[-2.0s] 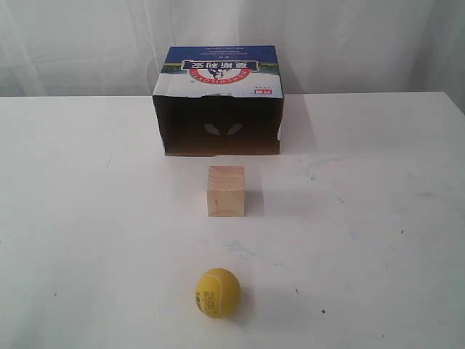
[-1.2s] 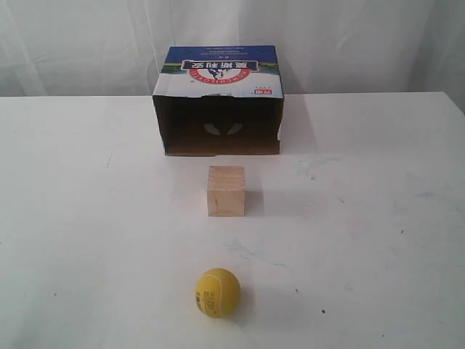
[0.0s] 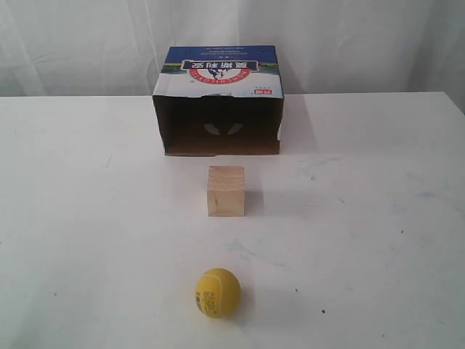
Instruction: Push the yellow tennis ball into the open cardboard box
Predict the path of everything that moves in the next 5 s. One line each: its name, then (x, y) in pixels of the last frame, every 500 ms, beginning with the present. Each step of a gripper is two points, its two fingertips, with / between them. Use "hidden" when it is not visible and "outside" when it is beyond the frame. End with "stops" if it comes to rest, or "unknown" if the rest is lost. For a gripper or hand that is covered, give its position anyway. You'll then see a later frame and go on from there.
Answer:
yellow tennis ball: (218, 293) (218, 293) (218, 293) (218, 293) (218, 293) (218, 293) (218, 293) (218, 293) (218, 293) (214, 285) (192, 264)
robot's left gripper: outside outside outside outside (42, 192)/(43, 193) (90, 186)/(90, 187) (189, 277)/(190, 279) (205, 290)/(207, 292) (232, 283)/(234, 286) (225, 288)/(227, 291) (175, 232)/(177, 234)

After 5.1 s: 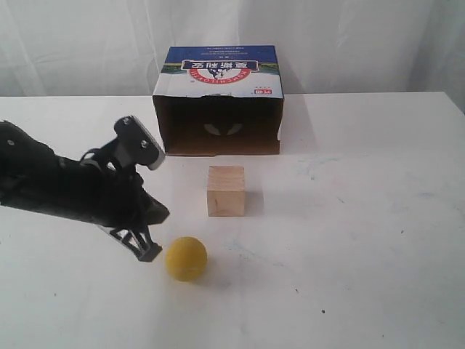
yellow tennis ball: (186, 259) (171, 232) (158, 207) (160, 198) (161, 199) (158, 201) (153, 204) (151, 203) (155, 202) (156, 202) (168, 195)
robot's left gripper: (165, 213)/(167, 215) (154, 199)/(155, 201) (156, 185)/(158, 187) (158, 183)/(159, 185) (159, 182)/(160, 184) (162, 181)/(163, 183) (160, 170)/(162, 172) (123, 197)/(124, 199) (127, 202)/(128, 204) (136, 237)/(137, 240) (116, 246)/(118, 249)

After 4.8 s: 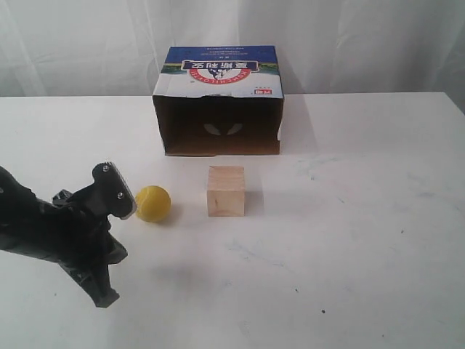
yellow tennis ball: (153, 204) (190, 183) (200, 151) (210, 118) (200, 109) (192, 113) (204, 108) (213, 102) (214, 96) stops
robot's left gripper: (121, 253)/(123, 256) (167, 179)/(168, 181) (143, 80)/(144, 82) (100, 247)/(102, 250) (82, 308)/(84, 311) (84, 347)/outside (76, 344)/outside (22, 311)/(24, 316) (13, 296)/(16, 300) outside outside

